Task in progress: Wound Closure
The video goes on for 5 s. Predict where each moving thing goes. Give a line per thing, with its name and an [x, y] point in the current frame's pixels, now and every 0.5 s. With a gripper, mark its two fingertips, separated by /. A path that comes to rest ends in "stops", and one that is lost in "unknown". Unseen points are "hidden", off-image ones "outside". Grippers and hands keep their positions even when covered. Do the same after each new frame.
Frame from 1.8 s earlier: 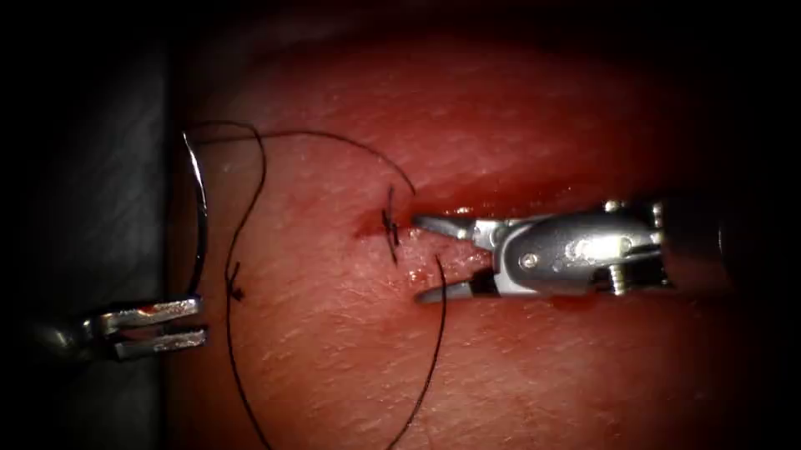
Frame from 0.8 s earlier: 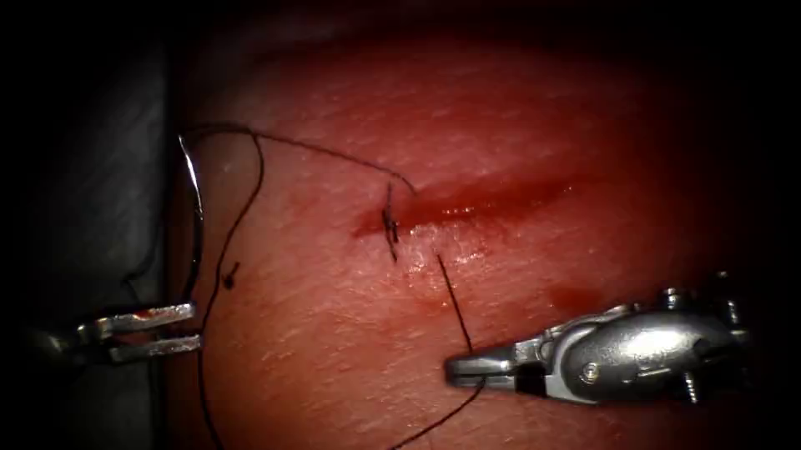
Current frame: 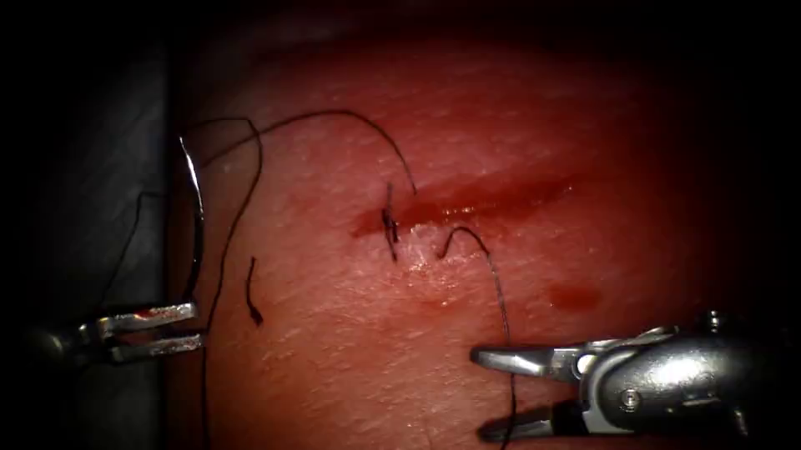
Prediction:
curved suture needle: [199, 229] [195, 231] [193, 233] [193, 234] [194, 235] [195, 236] [195, 239] [193, 241] [187, 243] [186, 241] [194, 238]
long black suture thread: [304, 270] [331, 270] [329, 273] [320, 276] [320, 277] [319, 278] [311, 268] [321, 267] [346, 275] [353, 276] [357, 278]
left gripper: [196, 309]/[204, 341] [192, 312]/[200, 343] [189, 315]/[196, 345] [188, 317]/[196, 347] [189, 318]/[197, 349] [190, 319]/[198, 350] [189, 322]/[198, 352] [187, 325]/[195, 355] [180, 326]/[188, 356] [180, 323]/[187, 355] [189, 321]/[197, 351]
right gripper: [472, 356]/[478, 434] [528, 235]/[525, 331] [570, 184]/[564, 283] [553, 210]/[549, 285] [502, 255]/[500, 298] [451, 300]/[452, 311] [513, 394]/[516, 398] [512, 373]/[517, 408] [475, 244]/[482, 331] [552, 233]/[559, 318] [620, 244]/[630, 318]

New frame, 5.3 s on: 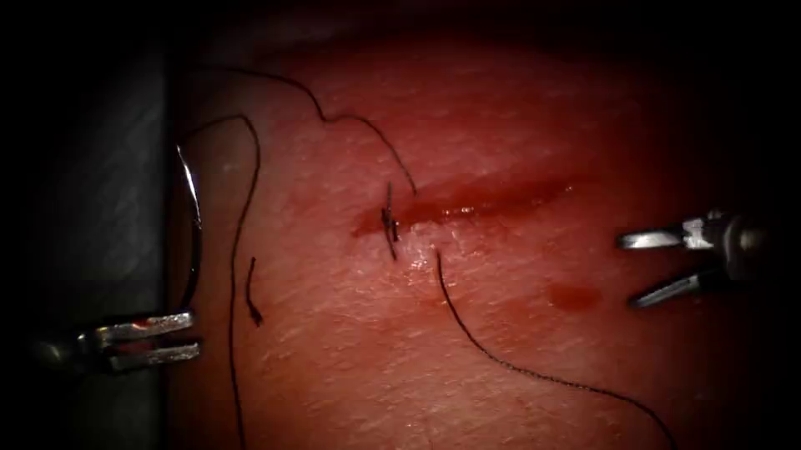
curved suture needle: [198, 238] [190, 241] [185, 244] [190, 243] [194, 242] [194, 241] [190, 243] [186, 245] [185, 247] stops
long black suture thread: [357, 278] [357, 278] [357, 278] [362, 279] [366, 280] [374, 280] [388, 275] [403, 270] [402, 270] [400, 271] [396, 278]
left gripper: [193, 320]/[200, 350] [185, 325]/[193, 355] [179, 328]/[186, 357] [184, 326]/[191, 356] [189, 325]/[196, 355] [188, 325]/[196, 356] [184, 327]/[191, 357] [179, 329]/[186, 359] [178, 332]/[185, 362] [174, 333]/[182, 363] [171, 333]/[179, 364]
right gripper: [618, 241]/[630, 302] [473, 235]/[486, 296] [405, 225]/[416, 284] [486, 315]/[494, 353] [566, 406]/[572, 423] [613, 403]/[618, 416] [608, 285]/[616, 330] [603, 167]/[613, 245] [523, 177]/[534, 264] [447, 193]/[459, 280] [421, 226]/[428, 264]

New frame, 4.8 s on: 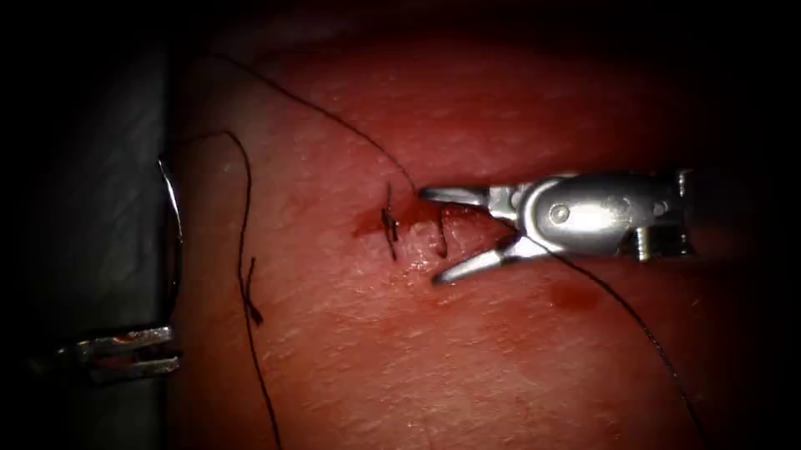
long black suture thread: [398, 273] [387, 283] [374, 281] [370, 269] [388, 266] [403, 251] [410, 247] stops
right gripper: [419, 194]/[433, 280] [435, 256]/[439, 270] [496, 325]/[500, 336] [598, 448]/[603, 448] [577, 304]/[597, 394] [521, 214]/[539, 300] [619, 175]/[640, 272] [681, 154]/[703, 246] outside [425, 185]/[443, 266] [422, 225]/[435, 279]

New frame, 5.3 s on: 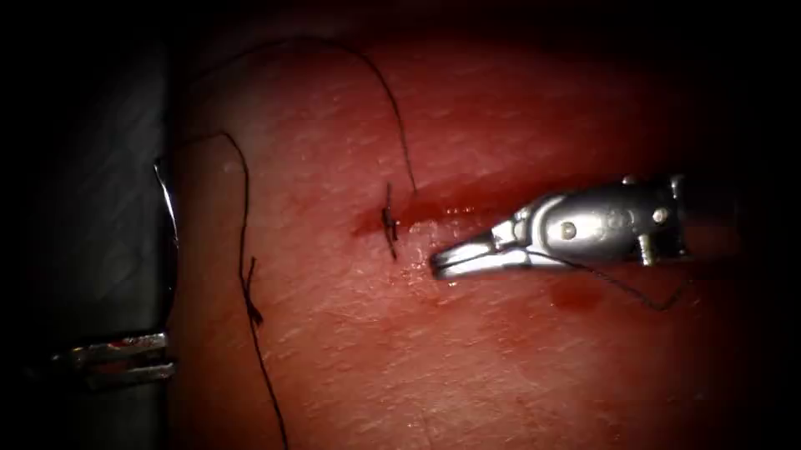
curved suture needle: [175, 254] [187, 254] [188, 256] [183, 258] [183, 260] [176, 262] [180, 258] [183, 254] [186, 250] [195, 173] [214, 91]
long black suture thread: [413, 250] [404, 277] [399, 288] [404, 285] [408, 283] [408, 283] [408, 295] [408, 307] [408, 319] [414, 307] [424, 295]
left gripper: [166, 341]/[174, 370] [178, 339]/[187, 369] [181, 341]/[190, 371] [176, 343]/[184, 373] [176, 344]/[184, 374] [168, 347]/[175, 378] [171, 343]/[179, 373] [175, 338]/[183, 368] [179, 334]/[186, 364] [191, 249]/[199, 279] [214, 153]/[223, 182]
right gripper: [431, 261]/[436, 273] [540, 393]/[545, 399] [571, 418]/[592, 448] [522, 319]/[547, 394] [469, 240]/[493, 330] [417, 249]/[425, 288] [444, 305]/[451, 335] [471, 362]/[477, 383] [498, 419]/[503, 431] [524, 361]/[538, 424] [551, 312]/[568, 406]

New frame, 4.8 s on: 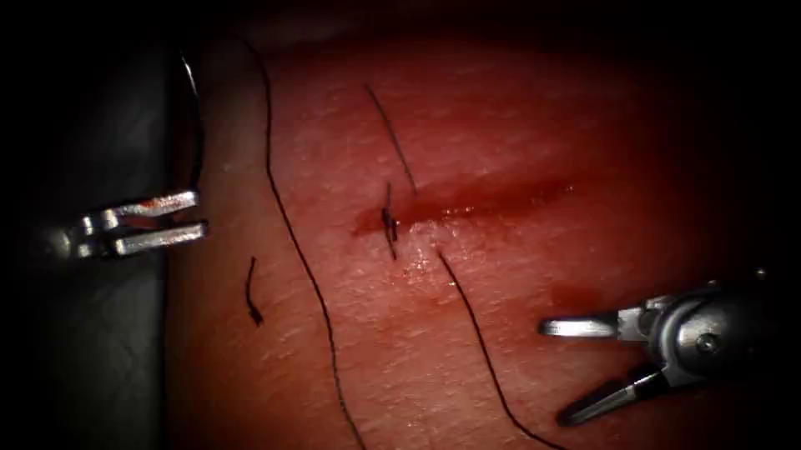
curved suture needle: [200, 126] [235, 37] [248, 30] [257, 61] [266, 92] [272, 111] stops
long black suture thread: [418, 300] [433, 288] [441, 285] [441, 284] [441, 283] [441, 283] [441, 283] [441, 283] [441, 283] [444, 280] [443, 263]
left gripper: [198, 198]/[206, 229] [238, 85]/[247, 111] [264, 80]/[270, 103] [254, 83]/[271, 147] [245, 86]/[272, 191] [242, 110]/[272, 229] [283, 192]/[298, 258] [311, 245]/[318, 289] [304, 260]/[309, 291] [305, 265]/[309, 291] [310, 271]/[316, 308]
right gripper: [539, 326]/[558, 420] [568, 290]/[583, 385] [566, 290]/[581, 384] [561, 267]/[576, 362] [557, 244]/[571, 340] [534, 162]/[544, 250] [448, 110]/[450, 159] [391, 125]/[389, 155] [362, 120]/[355, 146] [384, 131]/[386, 140] [378, 109]/[378, 152]

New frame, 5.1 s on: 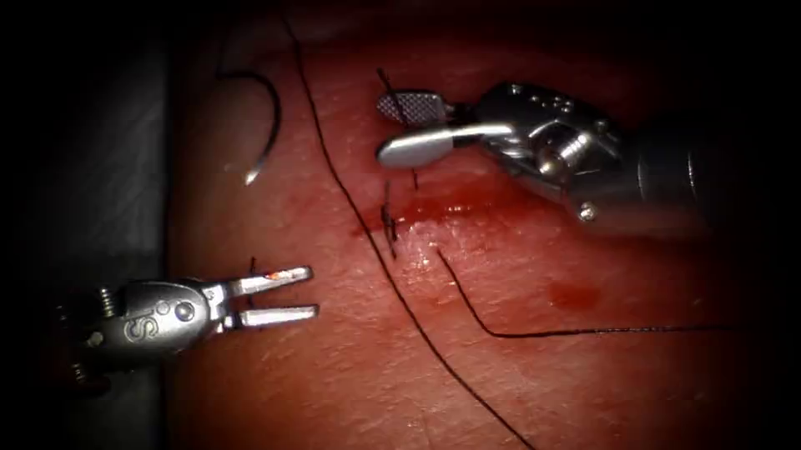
long black suture thread: [443, 260] [443, 259] [443, 259] [443, 260] [442, 264] [431, 272] [424, 277] [421, 279] [423, 272] [426, 255] [424, 241]
left gripper: [310, 273]/[318, 311] [434, 291]/[461, 448] [621, 274]/[638, 448] [655, 295]/[664, 382] [666, 321]/[668, 338] [565, 349]/[563, 370] [508, 364]/[504, 388] [489, 372]/[485, 397] [478, 350]/[463, 418] [504, 290]/[477, 423] [586, 229]/[566, 362]
right gripper: [377, 105]/[377, 155] [463, 103]/[469, 153] [538, 125]/[539, 135] [535, 133]/[536, 143] [529, 146]/[531, 156] [457, 202]/[471, 266] [376, 253]/[411, 336] [329, 302]/[362, 351] [347, 305]/[352, 316] [379, 241]/[380, 254] [388, 199]/[389, 211]

